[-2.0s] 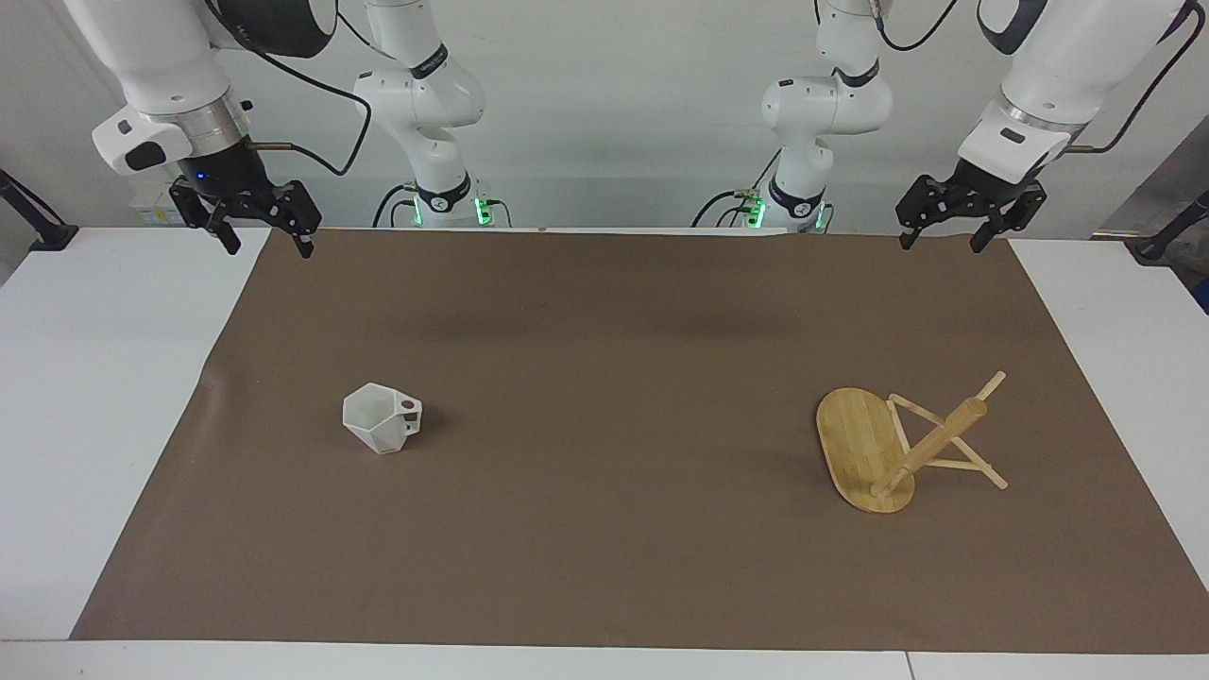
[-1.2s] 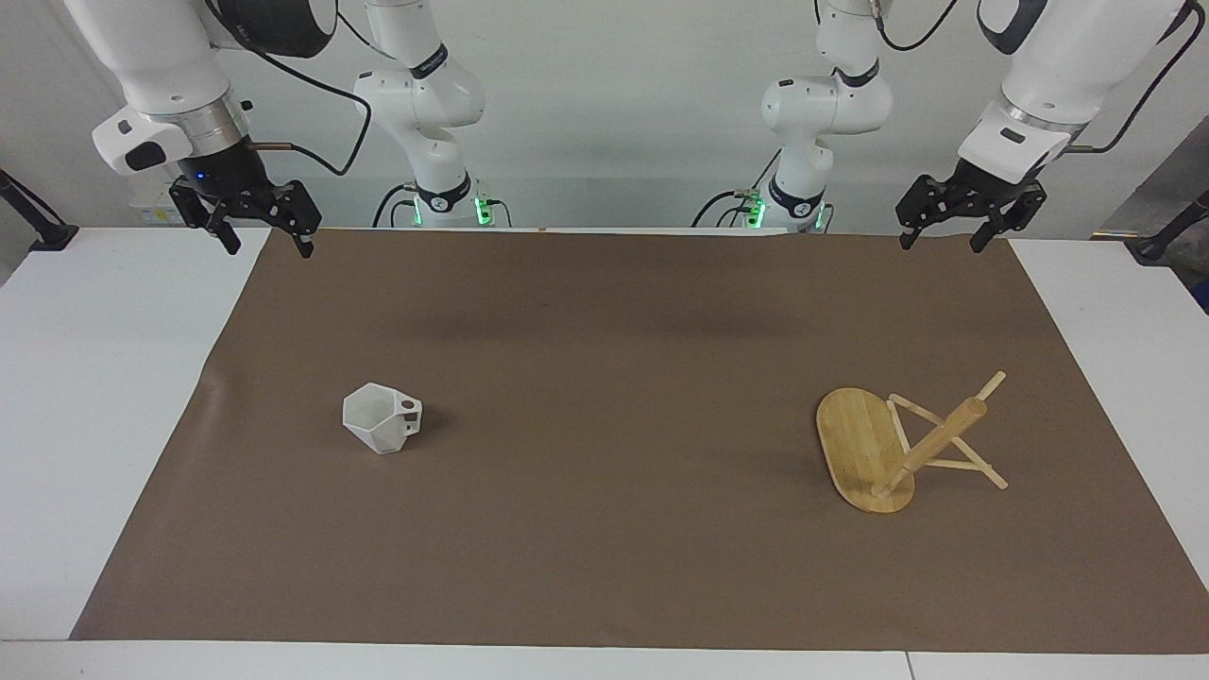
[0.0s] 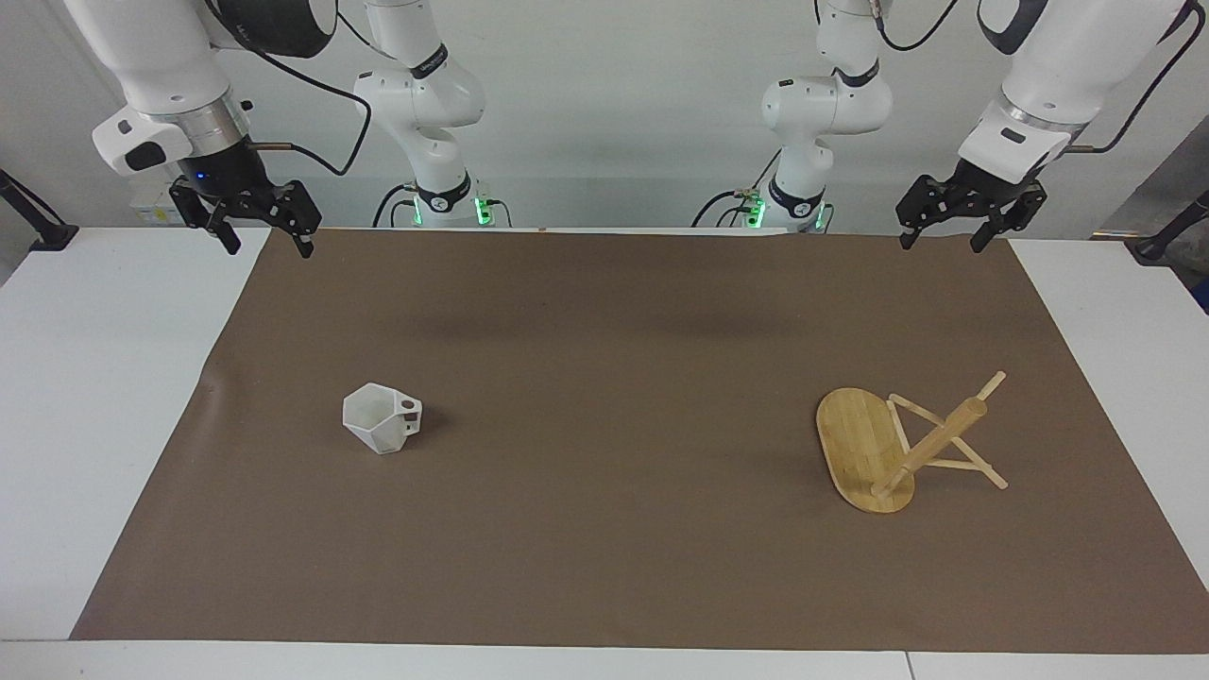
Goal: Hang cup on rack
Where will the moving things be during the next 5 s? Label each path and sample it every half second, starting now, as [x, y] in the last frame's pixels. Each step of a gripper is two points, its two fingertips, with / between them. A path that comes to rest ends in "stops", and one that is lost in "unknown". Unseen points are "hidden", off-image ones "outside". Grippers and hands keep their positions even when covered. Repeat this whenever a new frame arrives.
robot's right gripper: [238, 250]/[306, 253] [238, 250]/[306, 253] [238, 250]/[306, 253] [238, 250]/[306, 253] [279, 241]/[346, 239] [293, 290]/[362, 283] [282, 364]/[345, 360] [293, 399]/[353, 397] [306, 419]/[364, 418] [320, 423]/[362, 421] [345, 423]/[355, 423]

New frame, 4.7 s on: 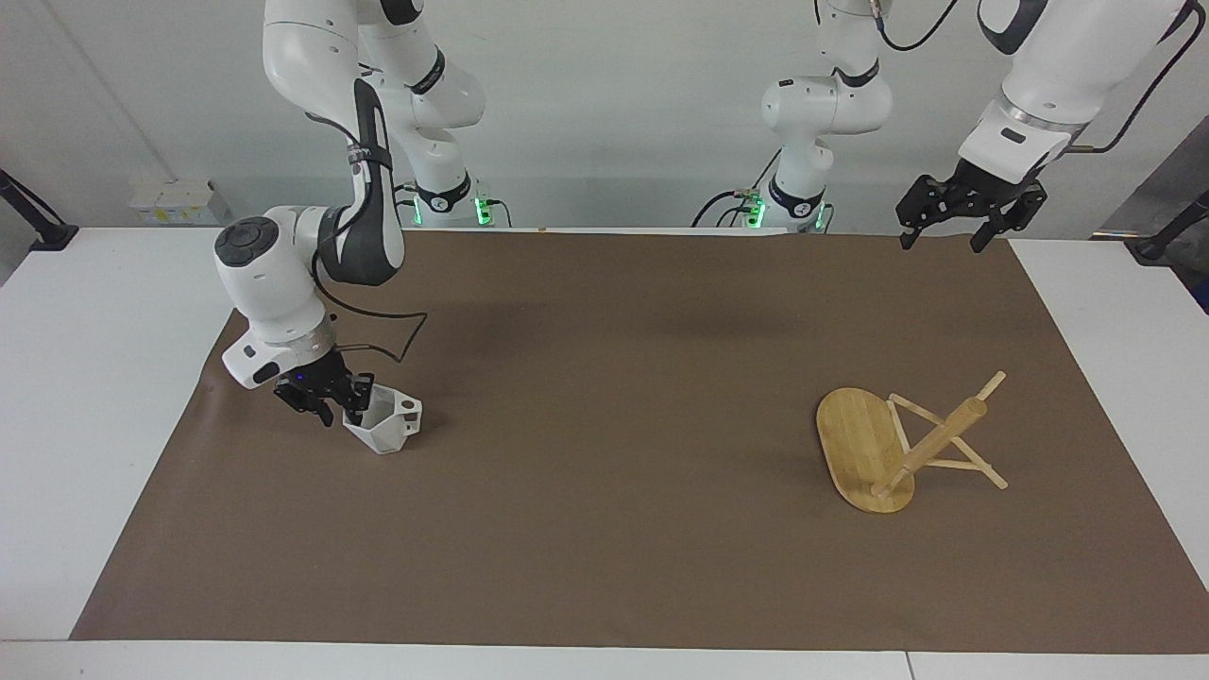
white faceted cup: [382, 417] [382, 399] [395, 369] [489, 288] [611, 255] [672, 246] [710, 242] [748, 245] stops
robot's left gripper: [910, 243]/[976, 245] [910, 243]/[976, 245] [910, 243]/[976, 245] [906, 239]/[971, 241] [903, 241]/[970, 249] [884, 236]/[947, 268] [851, 222]/[895, 269] [757, 230]/[794, 276] [787, 232]/[825, 277] [788, 253]/[826, 302] [778, 243]/[810, 294]
robot's right gripper: [331, 423]/[359, 422] [350, 421]/[353, 421] [351, 372]/[354, 371] [458, 305]/[460, 304] [580, 267]/[582, 266] [641, 269]/[643, 267] [675, 263]/[677, 261] [715, 264]/[717, 263] stops

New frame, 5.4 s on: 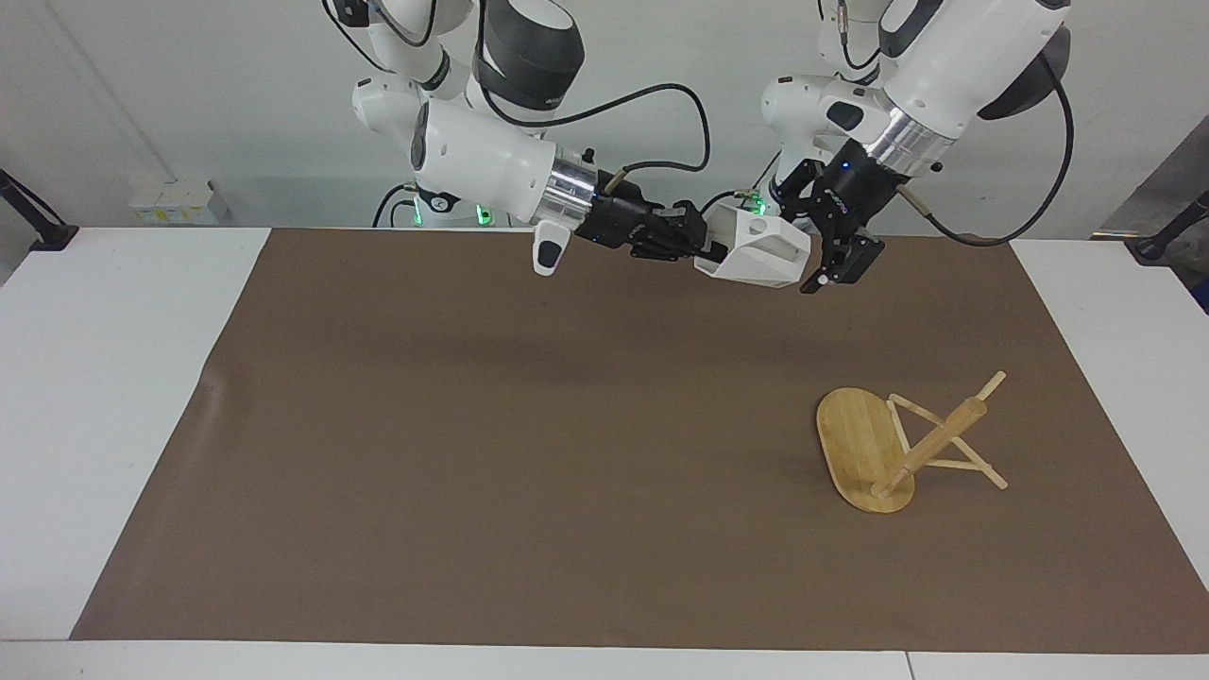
white faceted cup: [754, 246] [749, 248] [744, 250] [742, 252] [742, 254] [740, 255] [739, 255] [740, 261] [760, 276] [794, 307] [824, 339]
robot's left gripper: [775, 239]/[807, 290] [773, 235]/[810, 286] [770, 243]/[807, 294] [759, 250]/[793, 302] [752, 250]/[784, 302] [748, 254]/[776, 299] [751, 259]/[774, 298] [757, 263]/[779, 299] [778, 271]/[804, 307] [798, 279]/[834, 311] [812, 308]/[855, 332]
robot's right gripper: [722, 257]/[724, 256] [716, 264]/[718, 262] [709, 271]/[711, 269] [709, 271]/[711, 270] [708, 272]/[711, 271] [707, 273]/[709, 272] [707, 273]/[709, 272] [689, 281]/[726, 253] [660, 300]/[712, 263] [607, 330]/[664, 296] [485, 379]/[547, 357]

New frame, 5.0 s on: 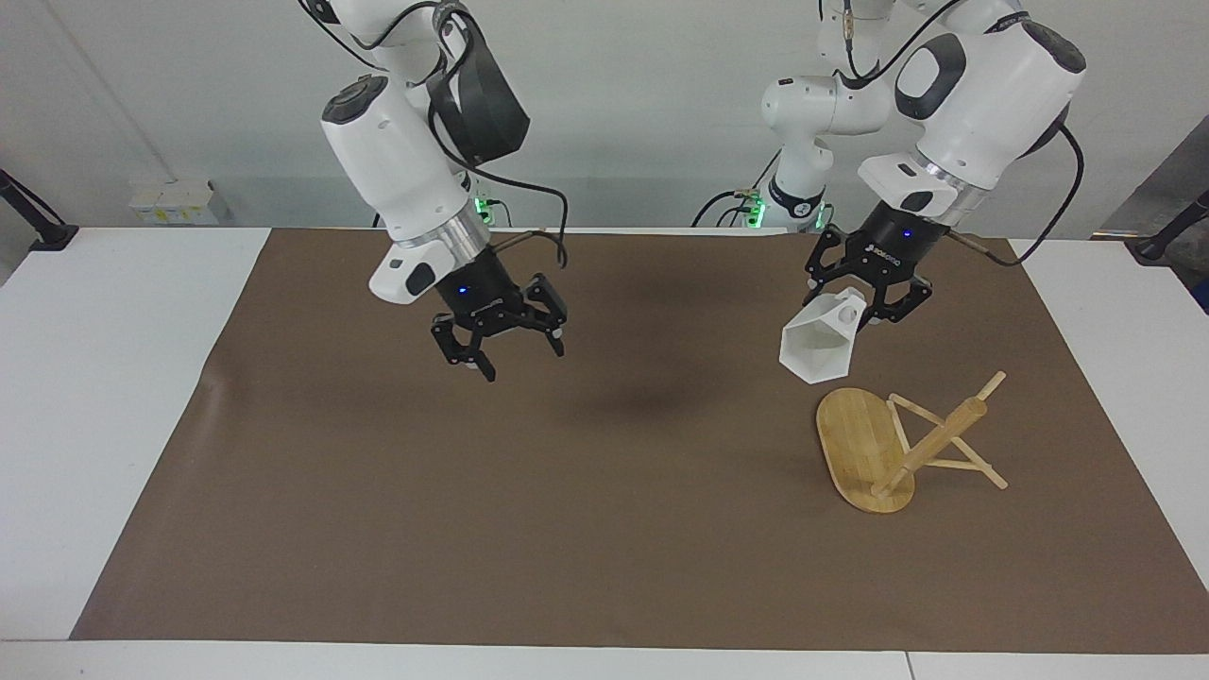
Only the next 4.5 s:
white faceted cup: [822, 336] [830, 367] [828, 392] [836, 405] [848, 405] [852, 404] [852, 402] [863, 403] [879, 406] [889, 406]
robot's left gripper: [810, 305]/[852, 330] [812, 334]/[855, 350] [799, 364]/[841, 374] [808, 376]/[849, 384] [822, 377]/[863, 383] [817, 373]/[857, 380] [818, 372]/[857, 378] [828, 374]/[865, 380] [840, 376]/[875, 380] [850, 375]/[883, 378]
robot's right gripper: [494, 376]/[557, 353] [369, 381]/[436, 370] [296, 354]/[367, 351] [285, 329]/[357, 330] [255, 295]/[327, 302] [241, 296]/[309, 303] [234, 303]/[302, 307] [236, 303]/[304, 307] [242, 298]/[309, 302] [247, 294]/[314, 298]

